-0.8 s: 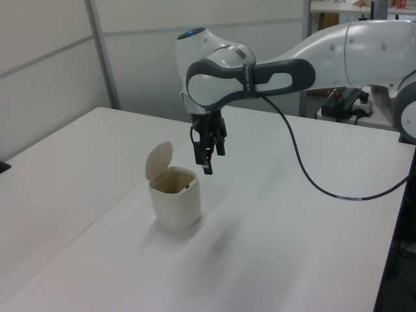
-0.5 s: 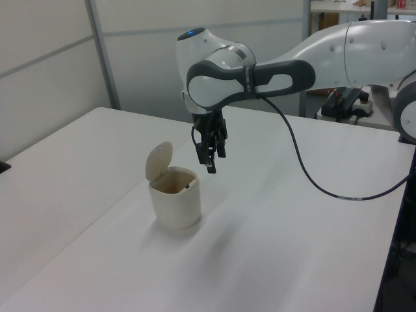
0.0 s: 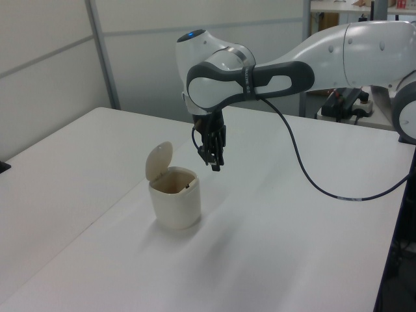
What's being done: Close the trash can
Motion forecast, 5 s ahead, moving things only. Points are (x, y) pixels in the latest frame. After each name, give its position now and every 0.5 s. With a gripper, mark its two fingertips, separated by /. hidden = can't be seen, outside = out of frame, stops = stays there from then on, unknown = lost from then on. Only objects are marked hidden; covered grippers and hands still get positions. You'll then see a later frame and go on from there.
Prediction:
cream trash can lid: (159, 161) (159, 161) (159, 161) (159, 161) (165, 168) (171, 175) (174, 180) stops
gripper: (221, 165)/(217, 170) (218, 167)/(218, 167) (180, 144)/(180, 144) (149, 133)/(149, 133) (155, 153)/(155, 153) (176, 176)/(176, 176) (179, 181)/(179, 181) (184, 165)/(184, 165) (208, 153)/(199, 162) (212, 155)/(196, 173) (211, 158)/(195, 175)

